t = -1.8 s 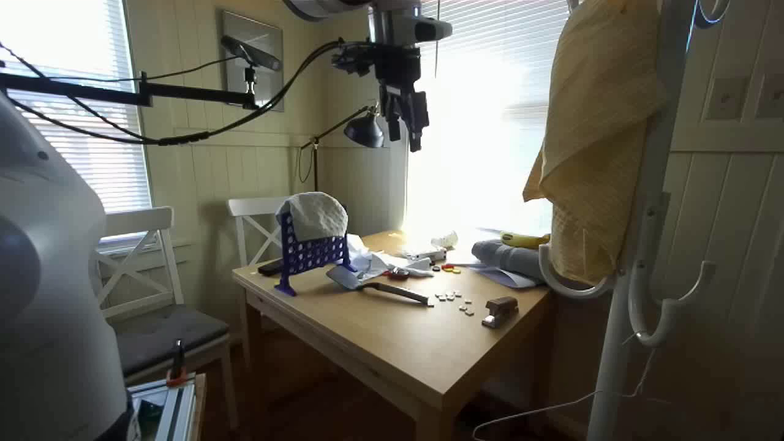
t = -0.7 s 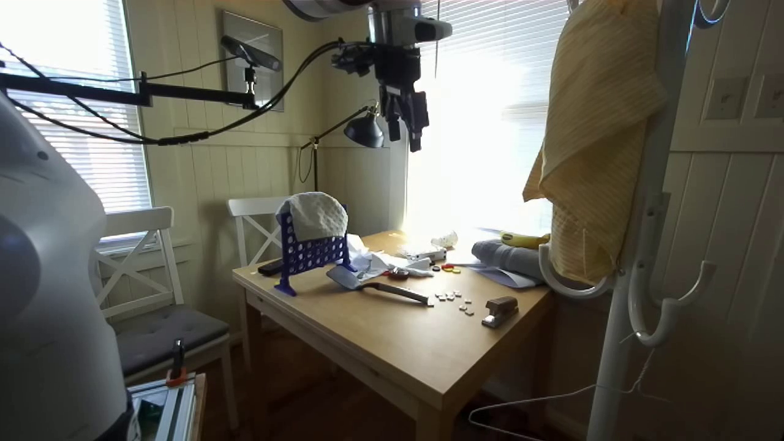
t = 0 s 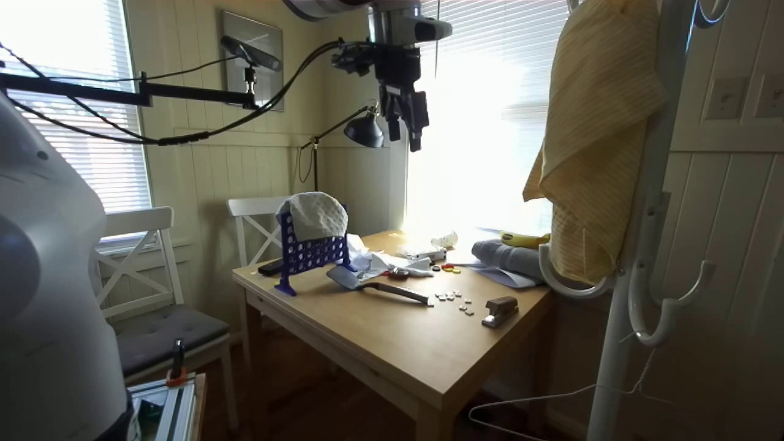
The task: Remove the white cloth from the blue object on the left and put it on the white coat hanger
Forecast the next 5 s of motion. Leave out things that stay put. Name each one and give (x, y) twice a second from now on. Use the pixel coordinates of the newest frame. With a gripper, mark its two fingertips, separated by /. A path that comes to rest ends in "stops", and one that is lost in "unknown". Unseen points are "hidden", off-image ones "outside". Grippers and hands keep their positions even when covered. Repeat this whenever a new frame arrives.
gripper: (417, 151)/(398, 141) (417, 151)/(398, 141) (417, 151)/(398, 141) (386, 173)/(363, 157) (350, 214)/(331, 190) (332, 249)/(317, 221) (332, 250)/(318, 222) (333, 253)/(318, 228) (337, 244)/(324, 220) (336, 245)/(323, 222) (330, 251)/(321, 228)

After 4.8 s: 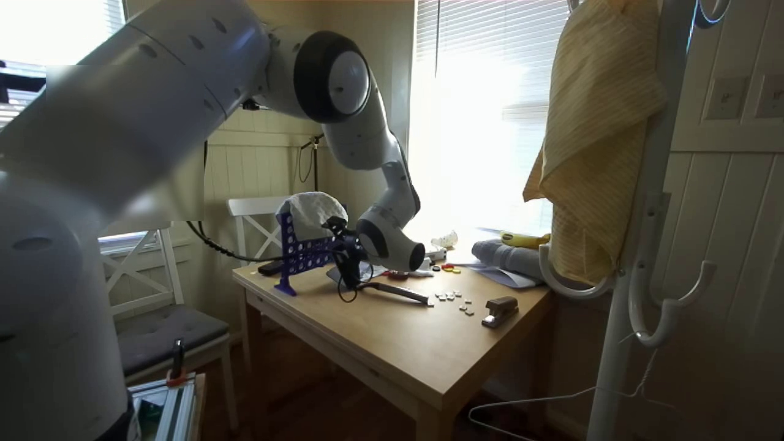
white cloth: (314, 217) (314, 217) (314, 217) (313, 217) (310, 219) (303, 219) (302, 219) (310, 218) (322, 214) (334, 207) (344, 205)
gripper: (334, 250)/(324, 227) (326, 245)/(318, 223) (325, 240)/(318, 220) (322, 234)/(318, 225) (317, 234)/(316, 233) (295, 228)/(295, 227) (293, 196)/(293, 195) (308, 189)/(307, 189) (313, 183)/(312, 183) (326, 177)/(325, 177) (342, 152)/(341, 152)

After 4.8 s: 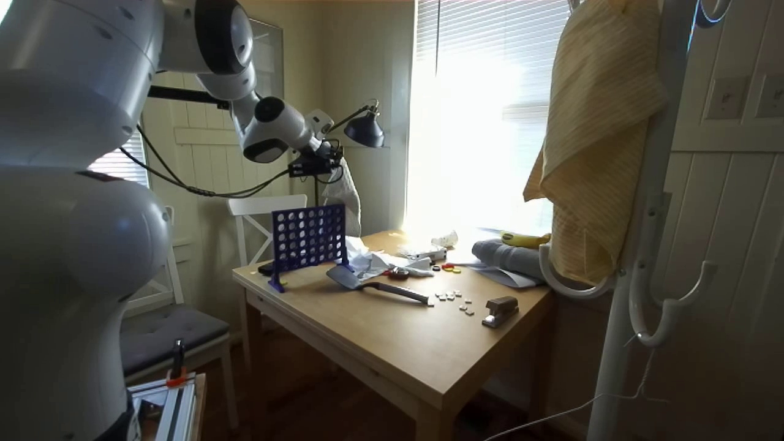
white cloth: (341, 203) (350, 207) (359, 210) (366, 214) (351, 226) (377, 237) (416, 251) (427, 241) (483, 216) (575, 172) (608, 136)
gripper: (338, 163)/(337, 163) (345, 143)/(344, 143) (365, 146)/(365, 146) (364, 160)/(364, 160) (353, 168)/(353, 168) (375, 179)/(375, 178) (409, 176)/(408, 176) (421, 157)/(421, 157) (475, 131)/(475, 132) (559, 14)/(558, 16) outside

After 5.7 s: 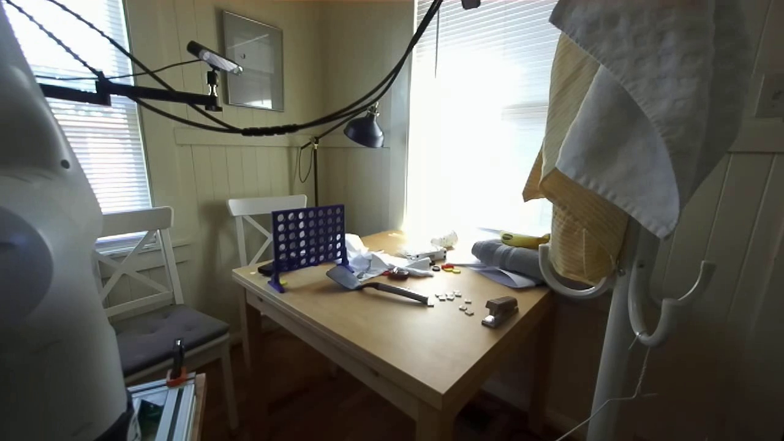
white cloth: (650, 88) (678, 85) (706, 81) (729, 38) (701, 41) (692, 42) (674, 28) (639, 19) (674, 33) (697, 39) (699, 39)
gripper: outside outside outside outside outside outside (565, 23)/(564, 23) (542, 72)/(541, 72) (603, 28)/(602, 28) (635, 16)/(633, 17) (626, 49)/(624, 50)

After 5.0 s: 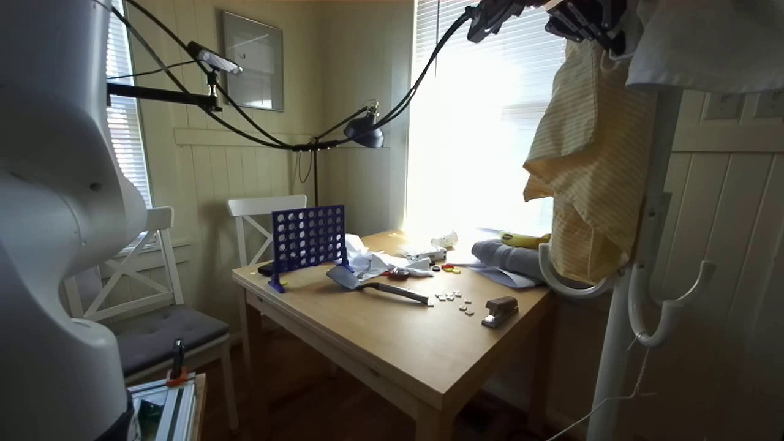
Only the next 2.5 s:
white cloth: (699, 39) (691, 34) (674, 31) (655, 32) stops
gripper: (626, 49)/(624, 50) (614, 61)/(612, 62) (591, 76)/(589, 77) (586, 97)/(575, 102) (601, 46)/(564, 68) outside

